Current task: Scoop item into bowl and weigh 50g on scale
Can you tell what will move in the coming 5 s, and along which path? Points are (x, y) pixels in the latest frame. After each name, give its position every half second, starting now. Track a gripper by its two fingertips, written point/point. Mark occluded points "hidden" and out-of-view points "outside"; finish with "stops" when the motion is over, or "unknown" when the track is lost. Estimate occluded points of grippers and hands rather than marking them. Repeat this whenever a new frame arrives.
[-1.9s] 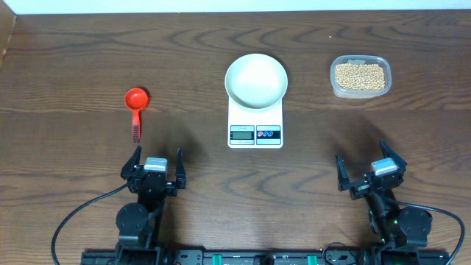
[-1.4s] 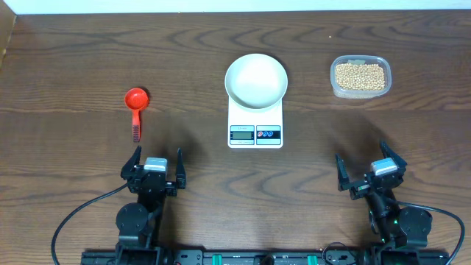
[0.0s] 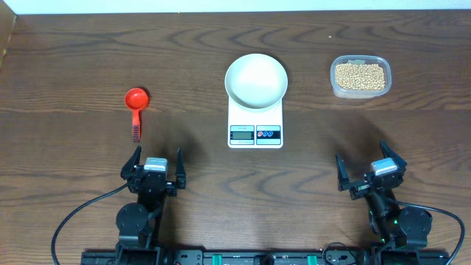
robot's left gripper: (142, 146)/(178, 150) (142, 146)/(178, 150) (142, 146)/(178, 150) (142, 146)/(178, 150) (142, 146)/(178, 150) (142, 146)/(178, 150) (142, 146)/(178, 151) (134, 114)/(172, 121) (114, 73)/(149, 75) (115, 81)/(145, 79) (118, 99)/(138, 96)

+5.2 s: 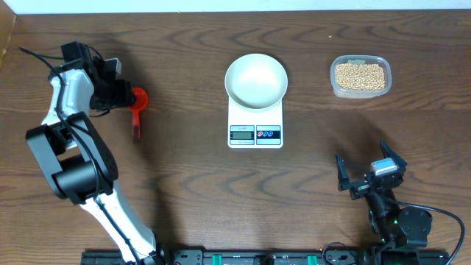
red measuring scoop: (136, 109) (138, 107) (149, 98) (144, 66) (174, 52) (188, 52) (210, 42) (233, 28) (238, 23) (246, 35) (252, 41)
robot's left gripper: (119, 101)/(135, 98) (127, 97)/(133, 96) (141, 91)/(142, 91) (131, 62)/(131, 62) (159, 46)/(160, 45) (175, 45)/(176, 44) (193, 37)/(193, 36) (223, 29)/(223, 28) (222, 29)/(222, 28) (230, 45)/(230, 43) (235, 44)/(235, 43)
robot's right gripper: (337, 155)/(378, 142) (337, 155)/(378, 142) (337, 155)/(378, 142) (337, 155)/(378, 142) (338, 155)/(378, 142) (342, 151)/(384, 140) (342, 145)/(384, 132) (327, 86)/(361, 61) (298, 53)/(312, 27) (289, 51)/(297, 41) (282, 49)/(289, 45)

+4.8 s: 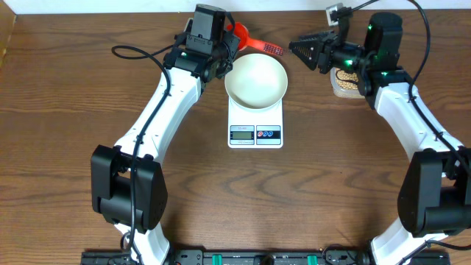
red measuring scoop: (248, 40) (259, 42) (264, 43) (265, 43) (267, 42) (282, 37) (326, 40) (358, 46) (367, 57) stops
robot's left gripper: (232, 45)/(233, 43) (243, 46)/(244, 45) (248, 46)/(248, 45) (249, 46)/(250, 45) (246, 51)/(254, 40) (239, 46)/(257, 26) (202, 32)/(227, 27) (184, 40)/(211, 41) (208, 66)/(228, 68) (247, 103)/(248, 103) (253, 132)/(254, 133)
robot's right gripper: (289, 46)/(297, 42) (277, 50)/(281, 48) (277, 49)/(281, 48) (278, 50)/(280, 50) (279, 50)/(279, 50) (295, 43)/(295, 43) (334, 47)/(334, 47) (364, 49)/(364, 49) (372, 58)/(372, 58) stops

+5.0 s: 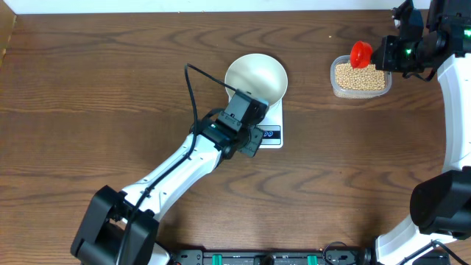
red measuring scoop: (368, 56) (367, 58) (366, 59) (366, 58) (366, 58) (366, 58) (366, 58) (367, 53) (371, 34) (376, 16) (377, 16)
robot's left gripper: (252, 133)/(253, 133) (260, 136)/(261, 137) (263, 132)/(264, 133) (263, 132)/(263, 133) (262, 131)/(262, 131) (261, 131)/(262, 131) (263, 128)/(264, 128) (281, 118)/(281, 119) (237, 108)/(238, 109) (231, 134)/(232, 135) (238, 138)/(239, 138)
robot's right gripper: (373, 58)/(373, 58) (372, 57)/(372, 57) (371, 60)/(371, 60) (371, 60)/(371, 60) (371, 60)/(371, 60) (371, 60)/(371, 60) (371, 59)/(371, 59) (371, 58)/(371, 58) (376, 34)/(376, 34) (381, 21)/(381, 21) (381, 21)/(381, 21)

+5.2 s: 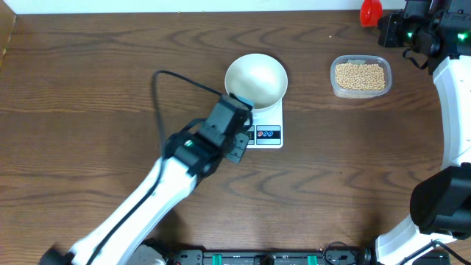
red measuring scoop: (377, 16) (376, 18) (376, 19) (378, 32) (387, 58) (379, 66) (371, 74) (365, 80) (364, 81) (363, 81) (367, 81)
robot's left gripper: (235, 131)/(236, 131) (230, 137)/(231, 137) (223, 141)/(238, 147) (214, 138)/(247, 150) stops
robot's right gripper: (381, 22)/(381, 22) (380, 23)/(380, 23) (380, 24)/(380, 24) (381, 38)/(381, 38) (390, 62)/(390, 62) (380, 77)/(380, 77) (365, 80)/(365, 80) (364, 84)/(364, 84) (369, 86)/(369, 86) (365, 87)/(365, 87) (378, 88)/(378, 88)

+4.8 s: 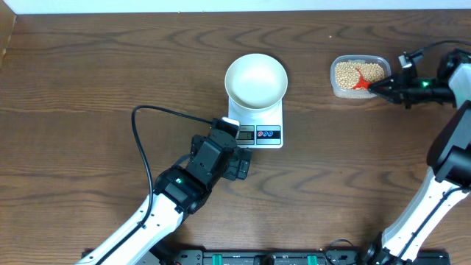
red measuring scoop: (364, 81) (370, 80) (370, 75) (368, 68) (358, 61) (316, 63) (279, 69) (272, 71) (267, 72) (266, 68) (266, 65)
robot's right gripper: (370, 88)/(370, 88) (382, 86)/(382, 86) (386, 85)/(386, 85) (386, 81)/(386, 81) (370, 72)/(370, 72) (328, 73)/(328, 73) (294, 74)/(294, 74) (279, 83)/(279, 83) (272, 75)/(272, 75) (271, 75)/(271, 75) (270, 68)/(270, 68)

